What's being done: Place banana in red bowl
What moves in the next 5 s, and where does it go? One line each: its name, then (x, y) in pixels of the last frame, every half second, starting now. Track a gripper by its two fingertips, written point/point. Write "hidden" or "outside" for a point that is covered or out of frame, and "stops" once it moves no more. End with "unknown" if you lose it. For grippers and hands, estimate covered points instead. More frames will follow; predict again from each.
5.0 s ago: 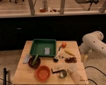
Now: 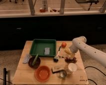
yellow banana: (69, 52) (69, 52) (69, 52) (69, 52) (69, 52) (69, 52) (69, 52) (68, 51) (66, 51) (64, 51) (62, 52)
robot's right gripper: (71, 59)/(70, 49) (72, 59)/(70, 50) (70, 57)/(70, 49) (69, 57)/(71, 49) (69, 57)/(71, 50) (69, 55)/(70, 52) (70, 53)/(70, 53) (68, 52)/(68, 51) (67, 51)/(67, 50) (67, 53)/(66, 52) (63, 54)/(63, 53)

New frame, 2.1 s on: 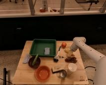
yellow banana: (69, 52) (69, 52) (69, 52) (68, 51) (66, 51) (64, 52) (62, 52) (60, 54) (58, 56) (56, 58) (54, 60)
robot's right gripper: (69, 56)/(71, 51) (69, 54)/(70, 53) (70, 53)/(70, 52) (68, 51)/(68, 51) (67, 51)/(67, 50) (66, 53)/(66, 52) (63, 54)/(62, 54) (60, 56)/(59, 56) (57, 59)/(57, 58) (55, 61)/(55, 60) (52, 63)/(52, 63)

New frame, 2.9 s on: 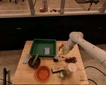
yellow banana: (62, 52) (61, 54) (59, 56) (57, 58) (55, 60) (53, 62) (51, 64) (49, 66) (47, 68) (45, 70) (44, 71)
robot's right gripper: (63, 54)/(63, 53) (60, 56)/(60, 55) (57, 58)/(57, 57) (55, 60)/(55, 60) (53, 63)/(53, 62) (50, 66)/(49, 65) (47, 68)/(47, 67) (46, 70)/(45, 69) (45, 71)/(45, 70) stops

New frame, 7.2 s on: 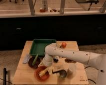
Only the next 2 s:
robot's right gripper: (50, 75)/(39, 68) (50, 74)/(40, 67) (51, 73)/(40, 66) stops

